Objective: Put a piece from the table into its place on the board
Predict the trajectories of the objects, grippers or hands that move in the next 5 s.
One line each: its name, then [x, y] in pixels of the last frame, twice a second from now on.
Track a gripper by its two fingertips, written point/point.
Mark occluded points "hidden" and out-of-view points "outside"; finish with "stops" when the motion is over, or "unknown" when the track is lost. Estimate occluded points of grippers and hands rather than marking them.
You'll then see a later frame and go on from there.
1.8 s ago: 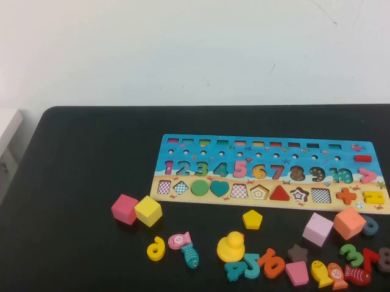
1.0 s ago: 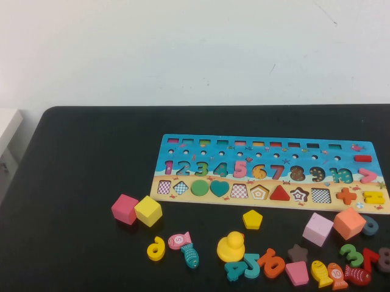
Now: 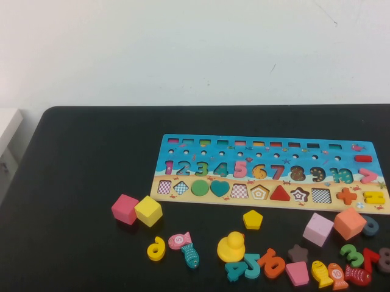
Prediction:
yellow pentagon piece: [252, 220] [252, 220] [252, 220] [252, 220] [252, 220] [252, 220] [252, 220] [252, 220] [253, 220] [256, 221] [260, 204]
robot's right gripper: outside outside outside outside outside [329, 241]/[330, 241] [272, 209]/[287, 206] [239, 211]/[264, 209] [241, 219]/[266, 218] [244, 221]/[266, 219] [241, 209]/[261, 207]

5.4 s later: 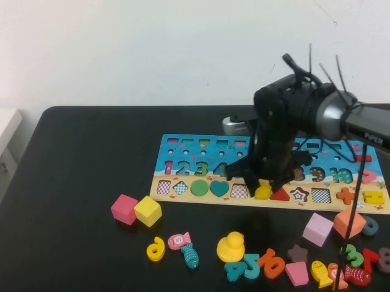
yellow pentagon piece: [263, 190] [261, 184] [260, 192] [261, 191] [261, 191] [262, 190] [263, 190] [264, 192] [267, 195] stops
number and shape puzzle board: [269, 173] [269, 173] [269, 173] [270, 174] [271, 174] [271, 174] [271, 174] [273, 175] [275, 177] stops
robot's right gripper: [252, 192]/[271, 188] [250, 186]/[269, 182] [251, 194]/[269, 190] [252, 193]/[270, 188] [252, 191]/[270, 186] [252, 190]/[270, 187] [254, 191]/[273, 187] [254, 194]/[273, 190] [256, 198]/[281, 192] [254, 168]/[280, 158] [287, 49]/[289, 48]

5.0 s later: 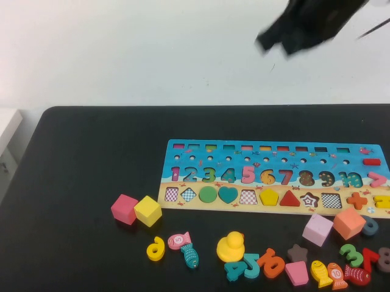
robot's right gripper: [287, 49]/[289, 48] outside outside outside outside outside outside stops

